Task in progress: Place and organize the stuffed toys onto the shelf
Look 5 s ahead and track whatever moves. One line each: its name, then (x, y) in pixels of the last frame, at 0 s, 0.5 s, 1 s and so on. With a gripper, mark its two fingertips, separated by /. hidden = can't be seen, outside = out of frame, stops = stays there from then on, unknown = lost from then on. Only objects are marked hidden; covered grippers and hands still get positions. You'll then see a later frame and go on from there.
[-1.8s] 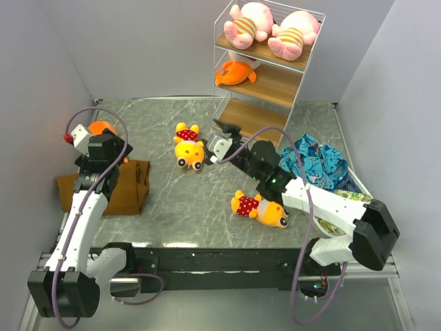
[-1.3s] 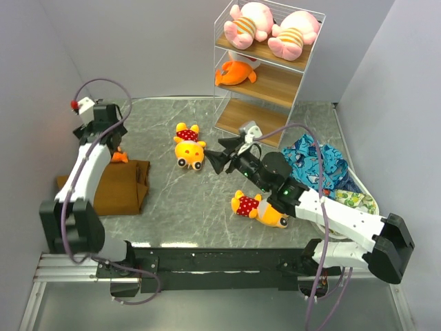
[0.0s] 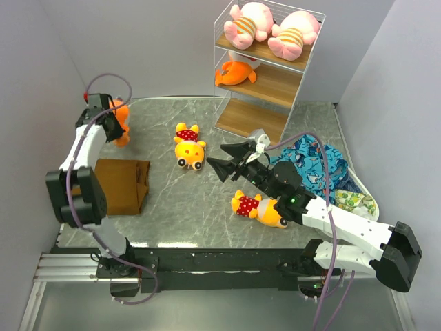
orange shark plush: (119, 121) (156, 108) (167, 117) (174, 128) (193, 139) (226, 138) (265, 103) (275, 81) (276, 76) (279, 74) (280, 73)
robot's left gripper: (118, 136)/(118, 136) (156, 127)/(156, 127) (168, 141)/(168, 141) (170, 152)/(170, 152) (166, 158)/(173, 156) (144, 145)/(161, 137) (129, 146)/(150, 138) (133, 149)/(154, 142) (134, 149)/(155, 142) stops
robot's right gripper: (207, 157)/(220, 145) (204, 151)/(216, 145) (182, 142)/(191, 143) (174, 148)/(174, 148) (195, 156)/(195, 156) (229, 164)/(229, 164) (259, 123)/(259, 123) (265, 98)/(265, 98) (265, 91)/(274, 93) (278, 88)/(278, 88) (279, 86)/(279, 86)

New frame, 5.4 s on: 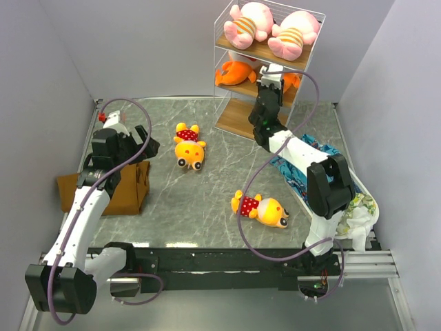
orange shark plush: (280, 72) (273, 81) (274, 81) (274, 81) (274, 81) (274, 79) (277, 75) (278, 73) (278, 73) (276, 77) (274, 80)
robot's right gripper: (276, 82)/(282, 83) (270, 89)/(282, 91) (263, 115)/(273, 117) (256, 111)/(267, 104) (259, 121)/(261, 107) (265, 110)/(266, 101) (268, 90)/(268, 90) (266, 86)/(266, 86) (260, 94)/(267, 82) (243, 105)/(260, 96) (251, 175)/(261, 178)

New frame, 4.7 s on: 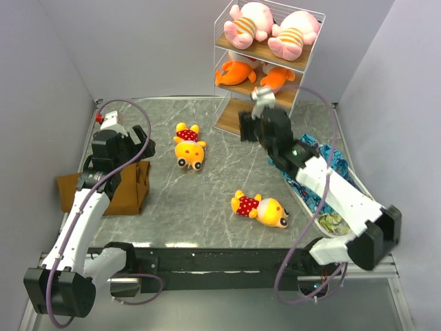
yellow plush in red dotted outfit: (261, 210) (261, 210) (261, 211) (261, 210) (250, 201) (231, 176) (240, 149) (255, 127) (265, 118) stops
robot's right gripper: (240, 126)/(256, 121) (257, 186)/(267, 190) (250, 193)/(265, 201) (235, 199)/(249, 203) (237, 199)/(237, 199) (217, 183)/(217, 183) (228, 165)/(228, 165) (244, 140)/(244, 140) (255, 132)/(255, 132) (259, 130)/(259, 129) (260, 134)/(261, 130)

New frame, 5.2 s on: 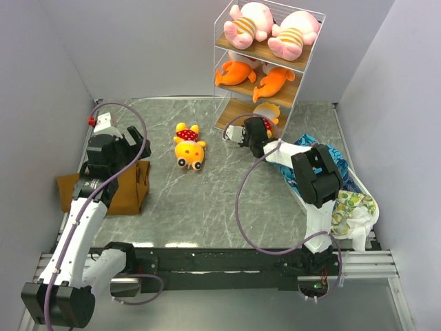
yellow plush in red dotted outfit: (189, 147) (189, 147) (189, 147) (189, 147) (189, 147) (191, 148) (201, 159) (213, 174) (216, 179) (217, 177) (220, 162)
robot's left gripper: (125, 148)/(148, 141) (125, 148)/(148, 141) (126, 149)/(149, 141) (138, 152)/(159, 143) (168, 157)/(186, 148) (183, 155)/(185, 154) (189, 160)/(189, 160) (199, 178)/(199, 179) (202, 183)/(202, 183) (197, 175)/(203, 180) (147, 141)/(171, 139)
robot's right gripper: (258, 137)/(260, 131) (258, 134)/(259, 129) (263, 132)/(263, 132) (262, 135)/(266, 128) (239, 143)/(244, 136) (231, 157)/(236, 150) (218, 164)/(226, 151) (224, 157)/(236, 150) (225, 160)/(238, 155) (229, 162)/(229, 162) (235, 157)/(235, 157)

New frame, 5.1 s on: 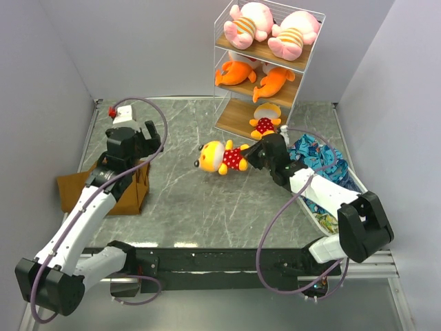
yellow plush in red dotted outfit: (222, 157) (212, 157) (208, 162) (207, 163) (207, 163) (209, 159) (215, 150) (229, 129) (234, 121) (238, 113) (238, 112)
robot's left gripper: (134, 140)/(159, 136) (128, 143)/(153, 137) (122, 143)/(148, 137) (116, 144)/(142, 136) (113, 142)/(139, 134) (113, 142)/(139, 134) (111, 143)/(137, 134) stops
robot's right gripper: (241, 152)/(241, 152) (231, 158)/(232, 159) (222, 167)/(232, 176) (230, 184)/(238, 172) (224, 179)/(222, 166) (222, 184)/(219, 174) (220, 164)/(220, 164) (231, 135)/(231, 135) (230, 131)/(230, 131) (231, 121)/(233, 119) (227, 126)/(233, 117)

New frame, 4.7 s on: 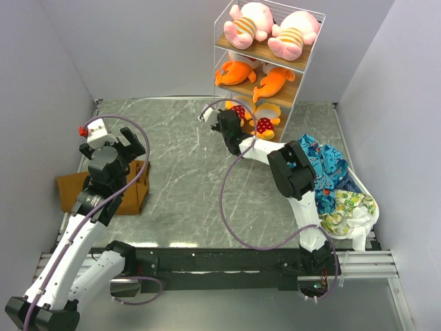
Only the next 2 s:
robot's left gripper: (108, 144)/(134, 134) (108, 145)/(134, 134) (112, 144)/(137, 135) (146, 140)/(170, 143) (165, 149)/(182, 162)
robot's right gripper: (229, 120)/(232, 116) (228, 128)/(233, 119) (225, 128)/(233, 116) (212, 144)/(232, 130) (243, 155)/(263, 148)

